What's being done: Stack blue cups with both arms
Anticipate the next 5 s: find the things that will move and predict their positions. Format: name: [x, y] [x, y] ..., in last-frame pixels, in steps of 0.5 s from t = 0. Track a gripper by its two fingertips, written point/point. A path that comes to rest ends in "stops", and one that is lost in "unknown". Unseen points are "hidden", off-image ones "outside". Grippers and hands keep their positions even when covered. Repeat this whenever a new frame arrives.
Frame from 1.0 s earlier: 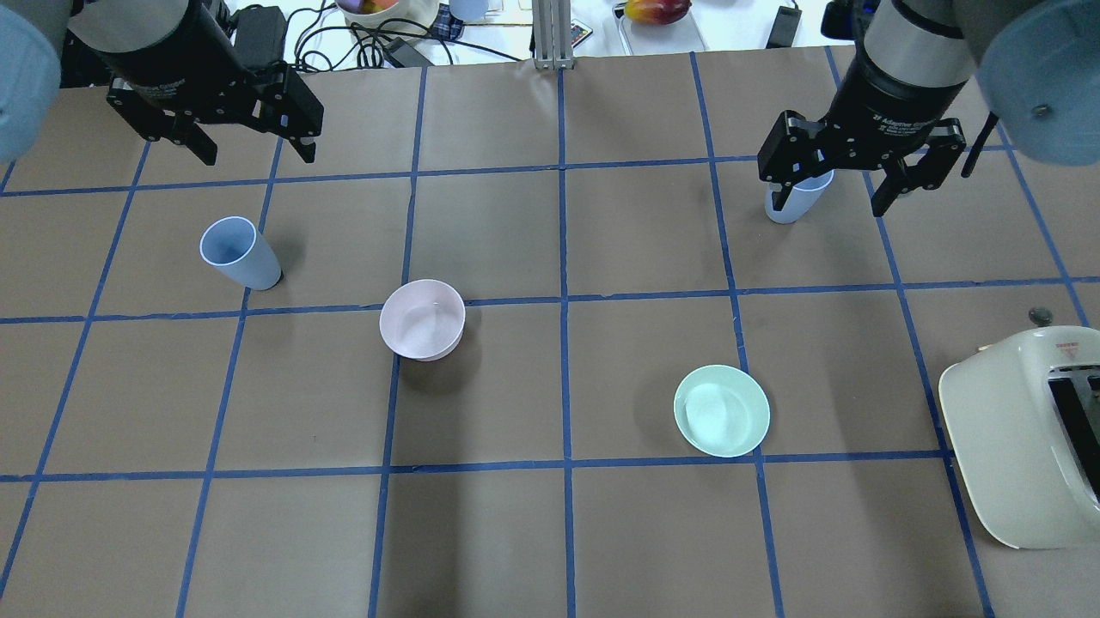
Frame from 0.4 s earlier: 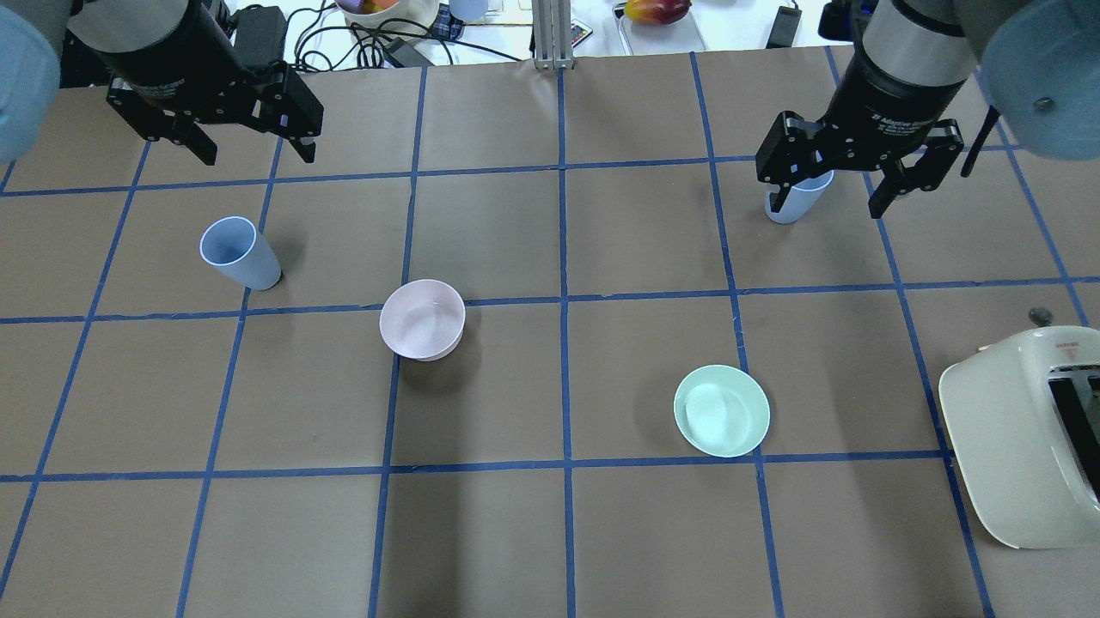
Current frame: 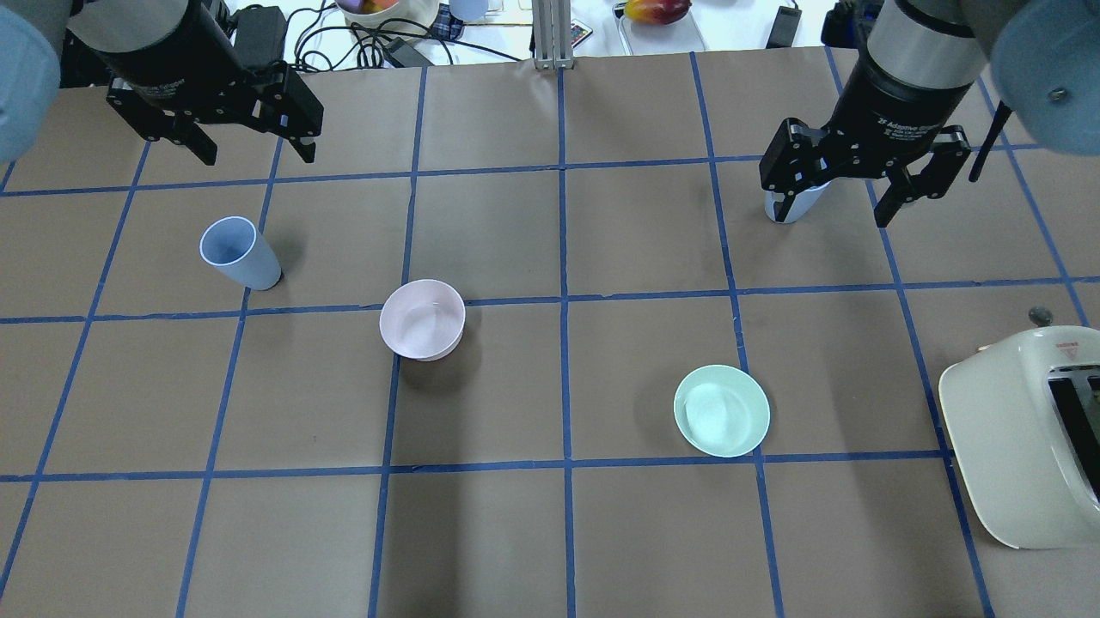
blue cup: [241, 252] [241, 252] [241, 252] [241, 252] [241, 252] [241, 252] [289, 230] [354, 199] [420, 167] [515, 191] [559, 218]
robot's left gripper: [218, 158]/[309, 155] [220, 156]/[310, 153] [213, 127]/[300, 123] [194, 131]/[264, 128] [230, 210]/[291, 205] [235, 251]/[290, 250] [247, 254]/[268, 254] [275, 219]/[278, 219] [415, 153]/[418, 153] [563, 190]/[567, 190] [577, 219]/[589, 220]
robot's right gripper: [781, 215]/[872, 221] [774, 218]/[864, 224] [775, 222]/[867, 227] [780, 227]/[872, 231] [818, 212]/[909, 214] [835, 170]/[915, 172] [828, 143]/[899, 145] [814, 165]/[880, 167] [804, 182]/[867, 185] [800, 193]/[844, 196] [822, 191]/[825, 191]

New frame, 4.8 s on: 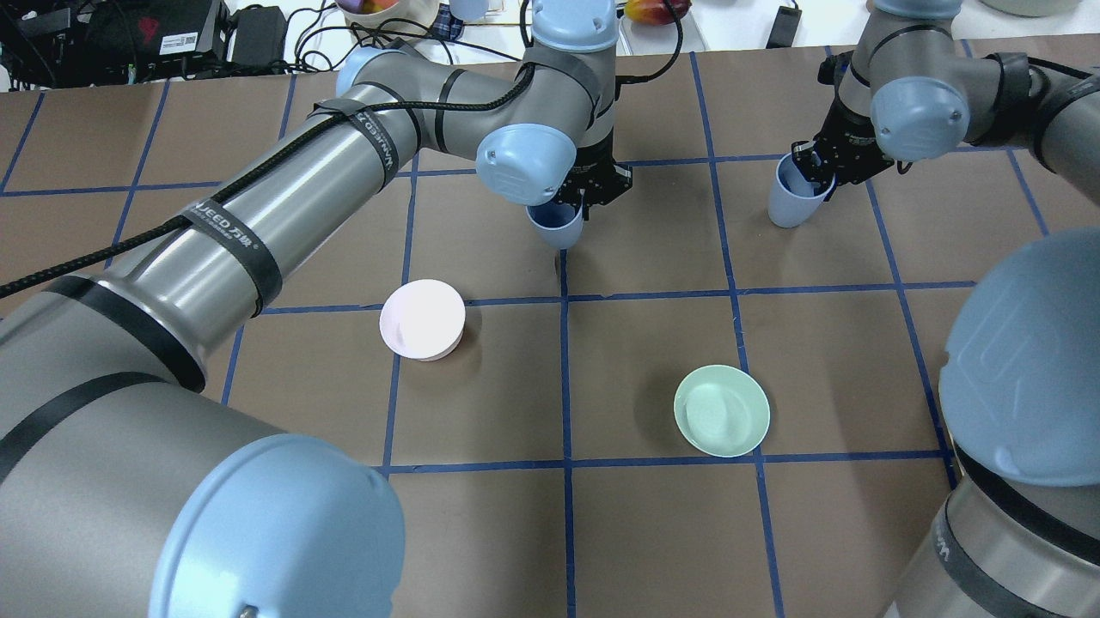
blue cup: [799, 189] [803, 171] [762, 155] [695, 147] [598, 155] [564, 167] [557, 176] [558, 180] [561, 186] [565, 196] [567, 199]
robot's left gripper: [580, 213]/[584, 213] [569, 220]/[595, 220] [490, 173]/[563, 166] [335, 172]/[424, 161] [274, 211]/[359, 204] [248, 199]/[334, 193] stops
robot's right gripper: [817, 194]/[827, 195] [829, 176]/[832, 176] [817, 154]/[821, 154] [714, 156]/[717, 156] [622, 172]/[626, 173] [587, 177]/[590, 178] [586, 185]/[589, 187] [587, 189]/[590, 190] [587, 192]/[591, 194] [568, 172]/[618, 187] [642, 127]/[714, 140]

